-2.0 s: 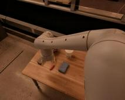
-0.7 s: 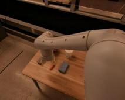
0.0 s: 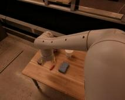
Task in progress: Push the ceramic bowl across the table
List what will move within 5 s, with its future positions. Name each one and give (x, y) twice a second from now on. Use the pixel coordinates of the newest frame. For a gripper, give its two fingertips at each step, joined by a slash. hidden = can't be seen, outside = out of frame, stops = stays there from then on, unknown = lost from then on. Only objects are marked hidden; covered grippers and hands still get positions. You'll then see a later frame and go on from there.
robot's right gripper: (43, 66)/(56, 64) (44, 66)/(56, 64) (47, 66)/(53, 65) (51, 61)/(52, 61) (55, 55)/(56, 55) (56, 51)/(56, 51) (55, 49)/(56, 49) (55, 49)/(56, 48) (53, 44)/(54, 44) (51, 45)/(51, 45) (53, 48)/(53, 48)

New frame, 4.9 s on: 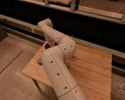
dark purple ceramic bowl: (52, 48) (51, 48) (48, 47) stops
robot's right gripper: (53, 47)/(54, 47) (47, 47)/(47, 47) (44, 47)/(44, 47) (44, 46)/(45, 46) (44, 44)/(45, 44) (49, 43)/(50, 43) (49, 43)/(50, 43) (49, 43)/(50, 43) (49, 43)/(50, 43) (49, 43)/(50, 43) (51, 43)/(51, 43)

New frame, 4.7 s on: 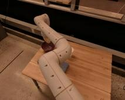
dark purple ceramic bowl: (48, 47) (48, 47) (47, 47) (45, 48) (43, 49) (42, 49) (41, 49) (39, 49) (36, 50) (32, 50) (31, 51)
robot's right gripper: (49, 43)/(50, 43) (49, 44)/(50, 44) (46, 49)/(47, 49) (42, 53)/(43, 52) (39, 50)/(40, 50) (38, 50)/(39, 50) (38, 50)/(39, 50) (38, 50)/(39, 50) (38, 50)/(38, 50) (33, 52)/(33, 52) (32, 52)/(33, 52)

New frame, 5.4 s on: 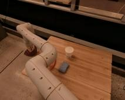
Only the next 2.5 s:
robot's right gripper: (32, 52)/(33, 52) (32, 52)/(32, 52) (32, 52)/(32, 52) (32, 52)/(32, 52) (31, 51)/(32, 51) (24, 47)/(25, 47)

